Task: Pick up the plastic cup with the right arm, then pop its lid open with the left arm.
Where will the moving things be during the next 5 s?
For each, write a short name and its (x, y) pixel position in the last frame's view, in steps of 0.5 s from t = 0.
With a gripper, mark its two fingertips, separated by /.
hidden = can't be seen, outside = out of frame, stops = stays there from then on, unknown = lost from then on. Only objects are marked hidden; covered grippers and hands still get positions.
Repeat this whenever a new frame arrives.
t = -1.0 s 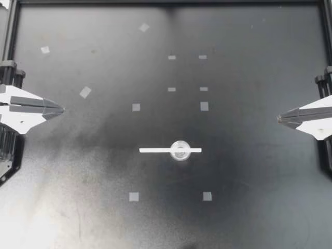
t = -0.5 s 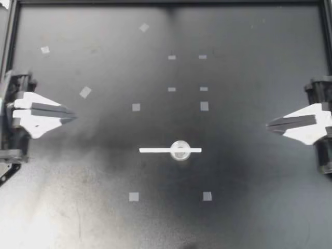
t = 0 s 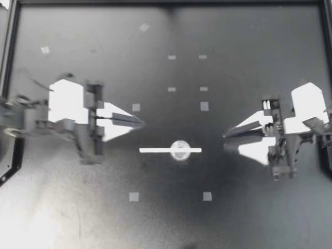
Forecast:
clear plastic cup: (181, 150) (181, 150) (181, 150) (181, 150) (180, 150) (180, 150) (179, 156) (181, 159) (180, 160) (186, 156) (203, 137)
clear round plastic lid: (181, 150) (181, 150) (181, 150) (181, 150) (180, 150) (178, 150) (175, 156) (175, 159) (175, 160) (181, 156) (200, 137)
robot's left gripper: (135, 122)/(135, 122) (167, 134)/(167, 134) (166, 146)/(166, 146) (170, 148)/(170, 148) (169, 149)/(169, 149) (168, 150)/(168, 150) (169, 150)/(169, 150) (169, 150)/(169, 150) (169, 150)/(169, 150) (160, 135)/(160, 137) (152, 114)/(145, 123)
robot's right gripper: (230, 148)/(228, 129) (203, 164)/(204, 134) (193, 167)/(196, 139) (188, 167)/(192, 140) (184, 165)/(188, 138) (182, 167)/(185, 140) (182, 169)/(183, 145) (188, 168)/(188, 151) (187, 165)/(187, 153) (192, 162)/(192, 150) (212, 146)/(211, 131)

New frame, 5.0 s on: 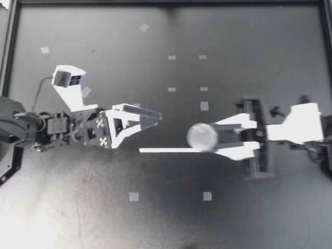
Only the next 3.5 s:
clear plastic cup: (203, 137) (183, 135) (197, 134) (196, 132) (195, 131) (194, 131) stops
clear round plastic lid: (200, 137) (182, 134) (191, 136) (177, 159) (163, 182) (160, 186) stops
robot's left gripper: (152, 114)/(145, 123) (166, 127)/(157, 132) (164, 129)/(155, 134) (152, 119)/(148, 151) (148, 115)/(146, 155) stops
robot's right gripper: (212, 146)/(211, 131) (185, 140)/(185, 127) (195, 143)/(194, 131) (197, 140)/(196, 128) (197, 140)/(196, 127) (197, 141)/(195, 129) stops

